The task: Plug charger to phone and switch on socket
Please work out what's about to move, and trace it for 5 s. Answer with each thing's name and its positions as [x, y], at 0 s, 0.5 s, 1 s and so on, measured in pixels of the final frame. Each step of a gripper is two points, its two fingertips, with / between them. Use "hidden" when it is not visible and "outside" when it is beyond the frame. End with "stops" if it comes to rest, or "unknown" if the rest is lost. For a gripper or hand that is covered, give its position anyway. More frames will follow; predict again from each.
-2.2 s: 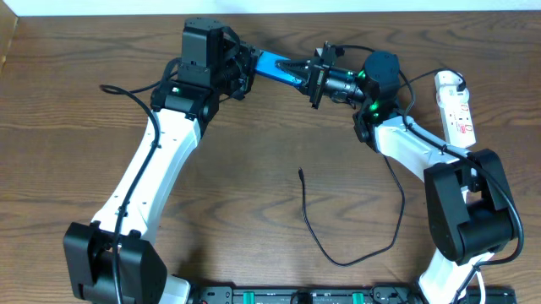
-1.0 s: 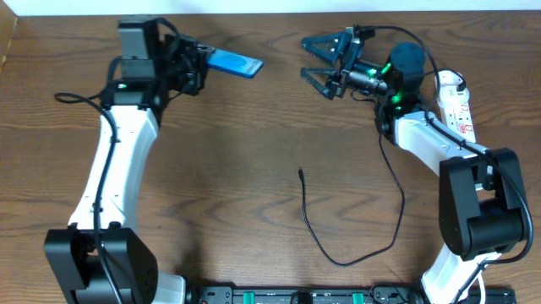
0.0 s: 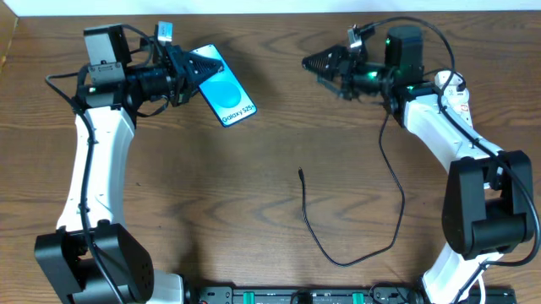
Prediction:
blue Galaxy smartphone: [222, 85] [213, 83] [213, 83] [213, 83] [213, 83] [213, 83] [213, 76] [213, 60] [214, 44] [218, 43] [222, 43]
black charging cable: [395, 177] [395, 177] [395, 177] [395, 177] [395, 177] [395, 177] [390, 173] [377, 161] [364, 149] [362, 147] [360, 146]
left gripper: [222, 64]/[219, 70] [212, 63]/[209, 68] [212, 63]/[209, 68] [212, 63]/[209, 68] [212, 63]/[209, 68] [212, 63]/[209, 68] [213, 55]/[209, 61] [214, 36]/[211, 43] [215, 18]/[212, 25] [219, 17]/[216, 23] [223, 15]/[221, 22]
right gripper: [303, 62]/[317, 79] [299, 114]/[294, 128] [287, 161]/[310, 165] [291, 174]/[309, 175] [298, 175]/[306, 175] [298, 175]/[306, 175] [292, 164]/[298, 165] [275, 136]/[278, 139] [258, 107]/[258, 113] [258, 104]/[258, 110] [257, 101]/[257, 107]

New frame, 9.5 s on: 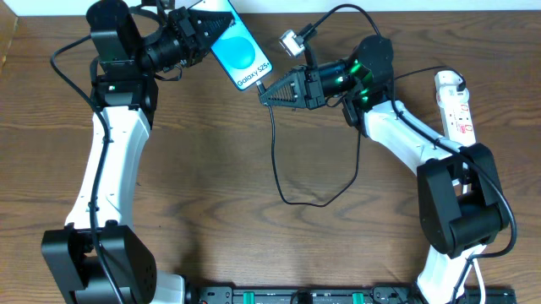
blue Galaxy smartphone: [231, 42] [231, 44] [232, 45] [230, 48] [228, 57] [241, 84] [264, 111] [286, 138] [295, 148] [299, 151] [300, 152]
black charging cable: [358, 144] [358, 144] [358, 144] [358, 145] [357, 149] [363, 159] [372, 169] [382, 179] [387, 183] stops
left gripper: [233, 16]/[231, 23] [234, 17]/[232, 24] [236, 18]/[233, 25] [235, 22]/[232, 29] [231, 34]/[228, 41] [242, 64]/[237, 70] [267, 93]/[259, 98] [291, 122]/[281, 126] [301, 132]/[291, 136] stops
right gripper: [260, 95]/[260, 102] [259, 97]/[259, 103] [259, 98]/[259, 104] [263, 87]/[264, 97] [274, 75]/[274, 85] [289, 75]/[290, 80] [299, 80]/[299, 85] [308, 84]/[309, 89] stops

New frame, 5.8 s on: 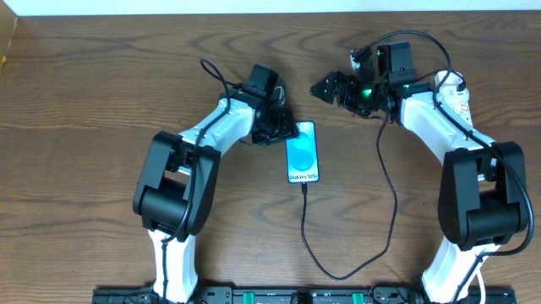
left gripper: [298, 131]/[289, 138] [259, 101]/[254, 110] [238, 99]/[235, 112] stops
right gripper: [310, 88]/[311, 93] [310, 88]/[311, 93] [310, 90]/[311, 95] [331, 71]/[333, 76] [434, 57]/[435, 63] [474, 81]/[475, 87] [455, 91]/[456, 96] [441, 92]/[442, 97] [435, 93]/[436, 98] [432, 94]/[433, 99] [429, 94]/[430, 99]

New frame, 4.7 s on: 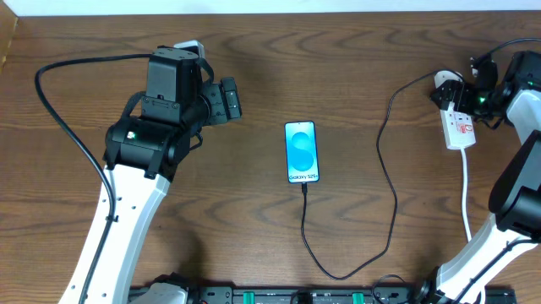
right gripper: [430, 94]/[431, 99] [429, 94]/[430, 99] [429, 93]/[430, 98] [430, 92]/[431, 97] [436, 89]/[437, 94] [434, 91]/[435, 96] [431, 95]/[432, 100] [435, 102]/[436, 107] [438, 110]/[440, 115] [444, 103]/[445, 108] [449, 96]/[451, 101]

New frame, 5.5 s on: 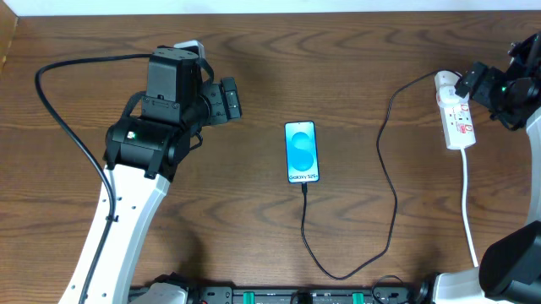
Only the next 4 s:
left gripper: [238, 99]/[235, 112] [212, 111]/[229, 120] [186, 124]/[223, 128] [167, 141]/[216, 144] [159, 159]/[208, 161] [154, 169]/[201, 166] stops

